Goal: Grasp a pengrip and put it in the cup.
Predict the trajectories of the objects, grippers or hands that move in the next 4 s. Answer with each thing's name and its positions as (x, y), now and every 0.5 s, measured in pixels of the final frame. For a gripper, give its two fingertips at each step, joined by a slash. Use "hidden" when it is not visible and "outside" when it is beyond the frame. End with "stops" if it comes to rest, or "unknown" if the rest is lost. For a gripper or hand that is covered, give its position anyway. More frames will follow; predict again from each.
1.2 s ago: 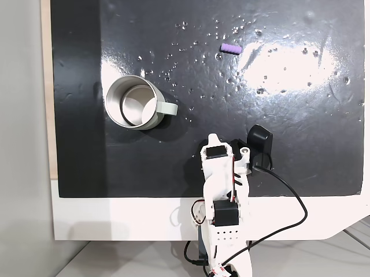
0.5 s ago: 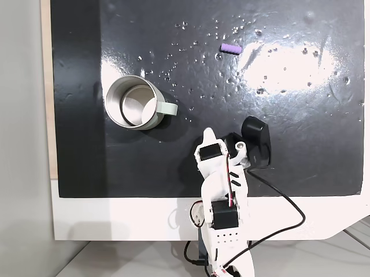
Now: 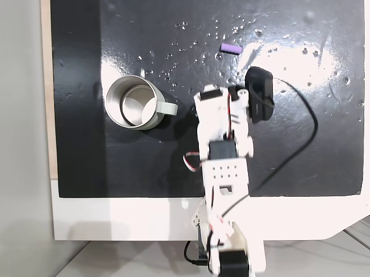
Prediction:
gripper: (209, 88)/(209, 88) (209, 66)/(209, 66) (210, 49)/(210, 47) (225, 45)/(227, 31) (227, 56)/(230, 38) (236, 61)/(236, 60) (222, 71)/(222, 70) (184, 84)/(184, 83) (147, 85)/(146, 84)

